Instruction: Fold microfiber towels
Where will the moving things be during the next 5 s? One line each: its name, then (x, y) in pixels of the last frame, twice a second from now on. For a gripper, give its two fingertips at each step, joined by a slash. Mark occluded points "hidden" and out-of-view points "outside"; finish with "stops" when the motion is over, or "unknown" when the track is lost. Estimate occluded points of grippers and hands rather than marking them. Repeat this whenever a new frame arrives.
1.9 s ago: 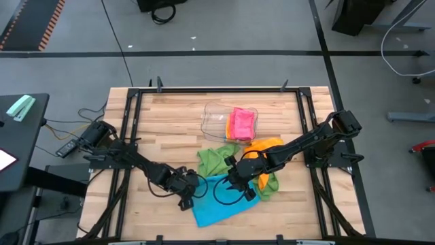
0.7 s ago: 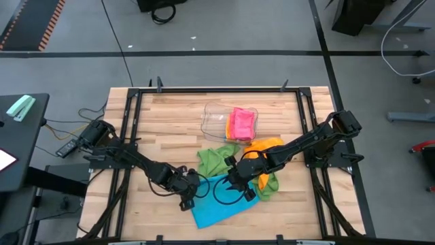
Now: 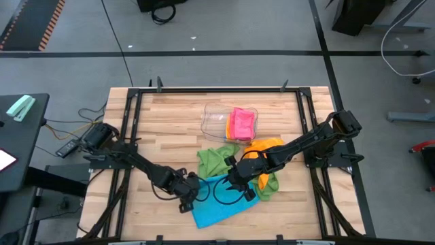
blue microfiber towel: (221, 197) (221, 197) (221, 197) (221, 197) (220, 197) (219, 197) (217, 196) (212, 196) (207, 196) (207, 197) (203, 200)
robot's left gripper: (191, 192)/(192, 196) (191, 191)/(191, 192) (190, 188)/(191, 194) (190, 186)/(191, 192) (190, 189)/(190, 191) (189, 189)/(189, 189) (186, 184)/(187, 185) (180, 184)/(180, 185) (174, 181)/(175, 188) (198, 192)/(199, 201) (187, 209)/(187, 217)

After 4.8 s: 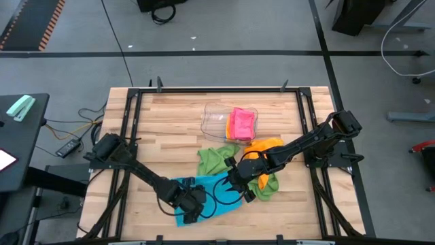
blue microfiber towel: (206, 198) (198, 204) (190, 209) stops
robot's left gripper: (193, 202)/(194, 209) (179, 213)/(178, 220) (170, 205)/(170, 211) (159, 197)/(156, 203) (158, 205)/(152, 210) (159, 200)/(154, 205) (157, 201)/(155, 204) (172, 209)/(171, 212) (177, 204)/(176, 206) (179, 205)/(179, 206) (180, 204)/(180, 205)
robot's right gripper: (226, 191)/(223, 185) (225, 194)/(222, 188) (220, 196)/(217, 190) (219, 195)/(216, 189) (218, 187)/(216, 181) (212, 191)/(210, 184) (195, 192)/(194, 185) (187, 192)/(186, 186) (187, 185)/(186, 179) (190, 186)/(189, 180) (190, 190)/(188, 184)

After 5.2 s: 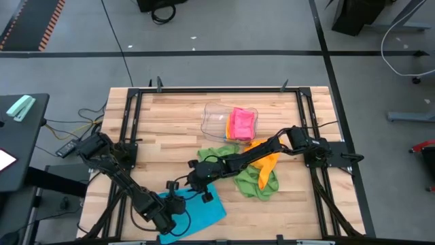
robot's left gripper: (182, 201)/(182, 203) (183, 200)/(183, 201) (184, 201)/(184, 202) (185, 210)/(185, 210) stops
robot's right gripper: (187, 191)/(185, 186) (197, 189)/(194, 184) (200, 181)/(198, 176) (202, 187)/(199, 182) (205, 187)/(203, 182) (208, 198)/(205, 193) (207, 205)/(203, 200) (218, 187)/(215, 182) (214, 189)/(211, 184) (209, 194)/(206, 188) (204, 205)/(201, 200)

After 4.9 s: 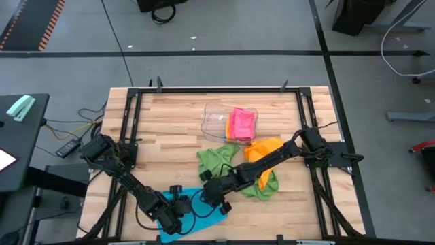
robot's right gripper: (204, 202)/(201, 197) (208, 201)/(206, 196) (213, 194)/(210, 189) (209, 199)/(206, 194) (209, 202)/(209, 202) (215, 212)/(213, 209) (214, 199)/(210, 193) (213, 195)/(209, 190) (214, 193)/(211, 188) (213, 191)/(211, 189) (208, 180)/(208, 180)

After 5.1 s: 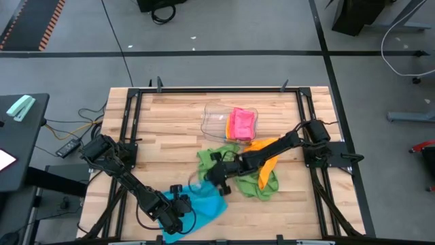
robot's right gripper: (208, 175)/(208, 175) (213, 167)/(214, 166) (212, 174)/(211, 166) (212, 194)/(209, 185) (214, 213)/(209, 206) (215, 217)/(210, 209) (215, 211)/(214, 210) (210, 201)/(210, 200) (208, 191)/(208, 191) (204, 173)/(204, 173) (204, 170)/(203, 169)

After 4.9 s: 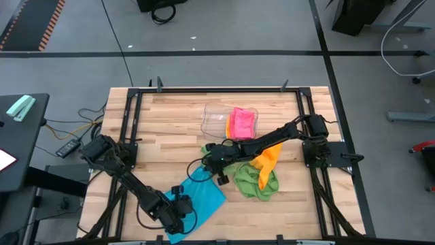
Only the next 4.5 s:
robot's left gripper: (189, 209)/(189, 211) (188, 211)/(188, 212) (189, 213)/(189, 213) (189, 209)/(189, 210) (180, 219)/(180, 221) (177, 219)/(177, 220) (165, 208)/(166, 211) (162, 203)/(162, 208) (161, 205)/(162, 210) (158, 207)/(159, 212)
robot's right gripper: (204, 170)/(204, 169) (204, 172)/(203, 169) (205, 170)/(203, 163) (210, 172)/(207, 164) (211, 194)/(206, 185) (211, 199)/(207, 190) stops

